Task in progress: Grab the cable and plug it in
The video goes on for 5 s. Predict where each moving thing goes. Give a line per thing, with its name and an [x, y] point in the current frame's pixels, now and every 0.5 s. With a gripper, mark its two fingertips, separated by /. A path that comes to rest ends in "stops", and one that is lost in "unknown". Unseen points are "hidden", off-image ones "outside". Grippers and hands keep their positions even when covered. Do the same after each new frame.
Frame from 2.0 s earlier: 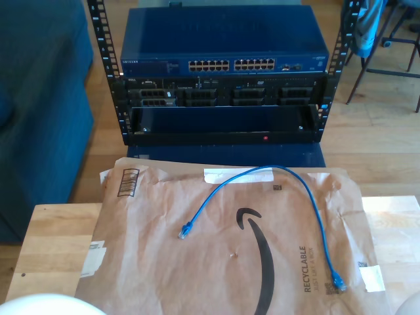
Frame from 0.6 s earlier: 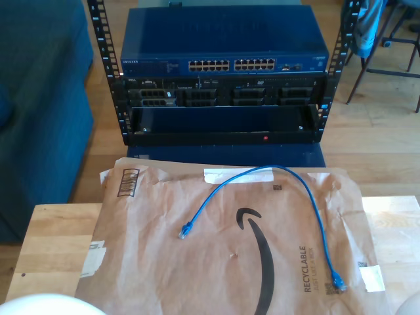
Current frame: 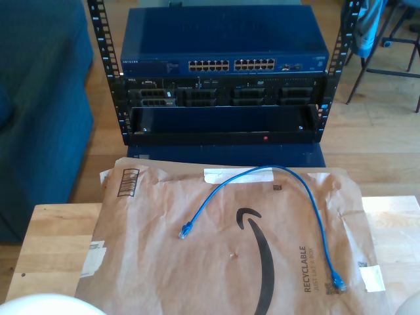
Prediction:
robot's right gripper: outside outside outside outside outside outside [391, 150]/outside [267, 117]/[310, 139] [207, 159]/[248, 174] [187, 171]/[226, 187] [184, 192]/[219, 207]

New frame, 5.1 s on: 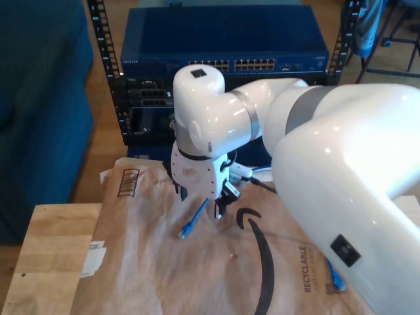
blue ethernet cable: [290, 171] [290, 171] [291, 173] [293, 180] [311, 191] [360, 191] [391, 189] [384, 189] [383, 191] [381, 199] [375, 194]
robot's left gripper: outside outside outside outside outside/[1, 272] [36, 272]/[55, 225] [136, 223]/[149, 180] [182, 156]/[190, 114] [207, 114]/[216, 70] [237, 102]/[246, 59] [243, 92]/[250, 56]
robot's right gripper: [186, 196]/[219, 212] [189, 210]/[221, 225] [198, 218]/[211, 225] [202, 220]/[208, 223] [201, 217]/[203, 219] [261, 164]/[263, 167] [295, 126]/[295, 129] [286, 86]/[286, 90] [292, 94]/[292, 98] [287, 96]/[287, 100] [282, 91]/[281, 95]

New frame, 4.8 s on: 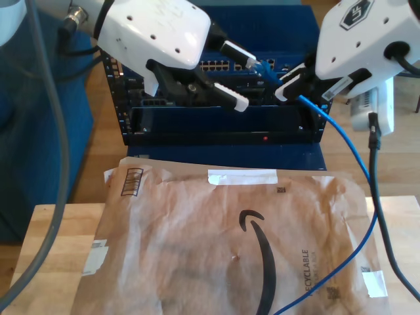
blue ethernet cable: [375, 194] [375, 196] [375, 196] [375, 196] [375, 196] [375, 197] [375, 200] [368, 195] [348, 176] [350, 168] [346, 172]
robot's left gripper: [238, 99]/[245, 61] [247, 87]/[253, 55] [247, 88]/[253, 59] [249, 85]/[253, 64] [251, 81]/[253, 68] [253, 78]/[254, 72] [254, 91]/[255, 87] [236, 84]/[237, 82] [207, 34]/[209, 34] [189, 23]/[193, 24] [173, 19]/[178, 20]
robot's right gripper: [285, 86]/[284, 90] [281, 92]/[280, 96] [281, 91]/[280, 95] [282, 90]/[281, 94] [282, 91]/[282, 95] [284, 85]/[281, 97] [293, 54]/[291, 112] [304, 20]/[302, 87] [279, 4]/[273, 80] outside/[237, 60] outside/[209, 62]

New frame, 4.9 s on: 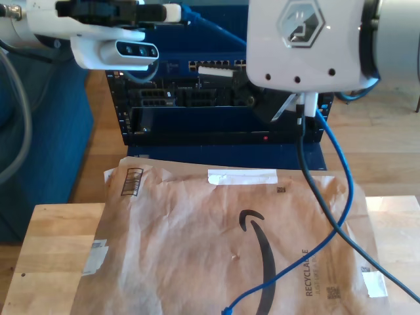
blue ethernet cable: [347, 171] [340, 176] [339, 178] [352, 175] [358, 178] [361, 182] [373, 203] [398, 218] [418, 233] [419, 236] [419, 240]
robot's left gripper: [174, 17]/[179, 18] [171, 23]/[177, 24] [169, 25]/[175, 26] [169, 22]/[175, 24] [168, 21]/[174, 23] [142, 7]/[182, 20] [95, 9]/[127, 24] [43, 134]/[52, 127] outside outside outside
robot's right gripper: outside/[209, 65] outside/[192, 52] [197, 3]/[194, 41] [195, 7]/[194, 33] [194, 11]/[193, 30] [188, 19]/[187, 29] [235, 61]/[235, 69] [308, 133]/[307, 139] [338, 165]/[338, 170] [344, 161]/[344, 165] [344, 174]/[344, 179]

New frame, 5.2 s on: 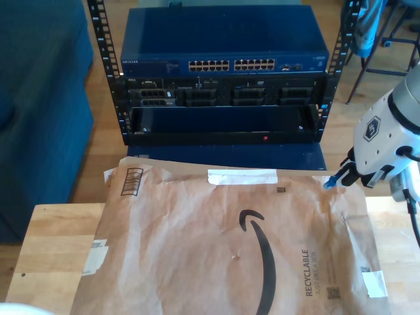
blue ethernet cable: [419, 243] [418, 247] [418, 242] [417, 230] [415, 219] [414, 226] [414, 233] [411, 218] [407, 200] [401, 181] [389, 164]
robot's right gripper: [345, 176]/[345, 181] [348, 182]/[348, 186] [345, 170]/[345, 174] [343, 150]/[343, 155] [327, 140]/[327, 145] [329, 144]/[330, 149] [337, 156]/[338, 161] [324, 151]/[325, 156] [304, 111]/[305, 116] [310, 120]/[311, 125] [301, 83]/[301, 88]

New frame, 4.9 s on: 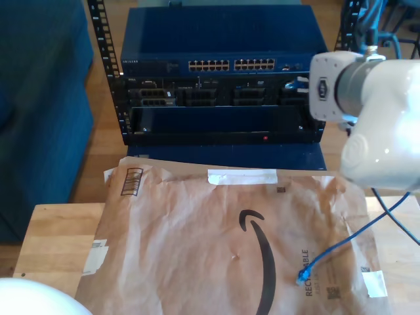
blue ethernet cable: [394, 164] [377, 163] [381, 151] [371, 153] [365, 156] [361, 153] [361, 159] [359, 157] [355, 156] stops
robot's right gripper: [306, 82]/[306, 87] [286, 78]/[286, 83] [288, 67]/[287, 72] [285, 65]/[284, 69] [285, 75]/[284, 79] [283, 72]/[282, 76] [280, 78]/[279, 82] [276, 75]/[275, 78] stops

